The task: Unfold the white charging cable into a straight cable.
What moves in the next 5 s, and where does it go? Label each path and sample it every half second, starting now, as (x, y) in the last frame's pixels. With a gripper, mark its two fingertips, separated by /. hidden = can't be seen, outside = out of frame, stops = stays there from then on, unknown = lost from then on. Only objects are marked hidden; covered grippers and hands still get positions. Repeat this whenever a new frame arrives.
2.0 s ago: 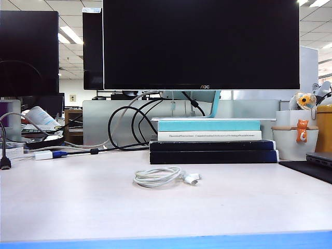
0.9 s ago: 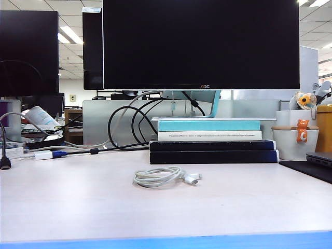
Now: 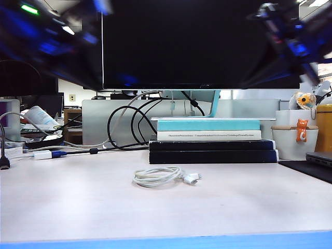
white charging cable: (165, 177) (165, 177) (165, 177) (165, 177) (164, 162) (160, 105) (155, 59) (153, 25) (168, 13) (184, 10) (190, 17)
robot's left gripper: (102, 90)/(104, 90) (134, 144)/(137, 149) (144, 149)/(143, 167) (152, 164)/(149, 183) (150, 179)/(149, 188) (147, 139)/(148, 141) (136, 46)/(136, 44) outside outside outside outside
robot's right gripper: (241, 86)/(242, 87) (241, 90)/(242, 91) (243, 93)/(243, 94) (243, 94)/(244, 95) (244, 95)/(245, 96) (244, 95)/(245, 96) (226, 59)/(226, 61) outside outside outside outside

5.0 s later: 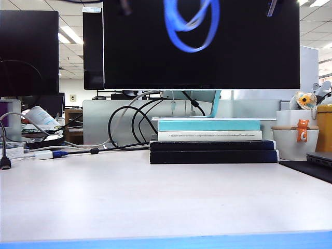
white charging cable: (191, 18) (201, 13) (206, 16) (209, 14) (209, 10) (217, 3) (235, 2) (219, 1) (230, 3) (230, 4) (234, 7)

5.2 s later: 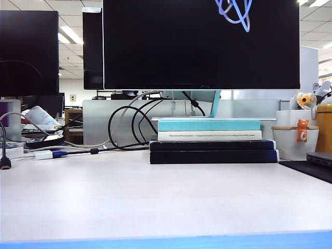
white charging cable: (235, 8) (236, 6) (237, 12) (187, 29) (156, 56) (204, 71) (229, 71) (253, 80) (250, 47) (236, 46) (192, 117)
robot's right gripper: outside outside outside (234, 1)/(243, 18) outside/(239, 11) outside outside outside outside outside (182, 2)/(186, 20)

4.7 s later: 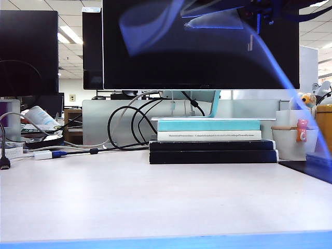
white charging cable: (228, 52) (187, 127) (190, 125) (209, 127) (219, 137) (228, 147) (270, 155) hidden hidden hidden (176, 13)
robot's right gripper: (182, 7)/(185, 21) outside/(189, 1) outside outside outside (198, 46)/(203, 50) (237, 73)/(243, 75) (286, 65)/(296, 63) outside outside outside

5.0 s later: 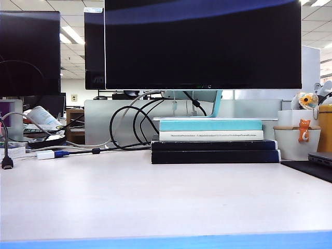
white charging cable: (176, 13) (175, 106) (195, 168) (198, 189) (202, 196) (203, 171) (205, 143) (199, 137) (188, 129) (185, 150) (189, 189)
robot's left gripper: outside (6, 54)/(8, 53) outside/(22, 66) outside/(27, 64) (17, 72)/(42, 45) (103, 46)/(120, 11) (164, 35)/(189, 0) (193, 22)/outside (207, 25)/outside (211, 26)/(218, 18) (180, 54)/(206, 30)
robot's right gripper: outside outside outside outside outside (314, 85)/outside (256, 61)/(291, 64) (238, 50)/(272, 55) (205, 27)/(237, 48) (218, 50)/(250, 58) (281, 83)/(312, 68)

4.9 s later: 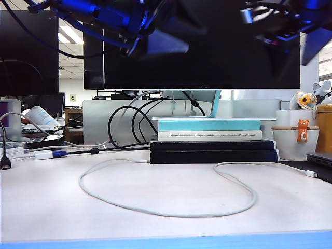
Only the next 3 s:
robot's left gripper: (187, 49)/(205, 32) (52, 57)/(87, 49) outside outside outside outside outside
robot's right gripper: (275, 82)/(305, 68) (311, 69)/outside (306, 11)/outside outside outside outside outside

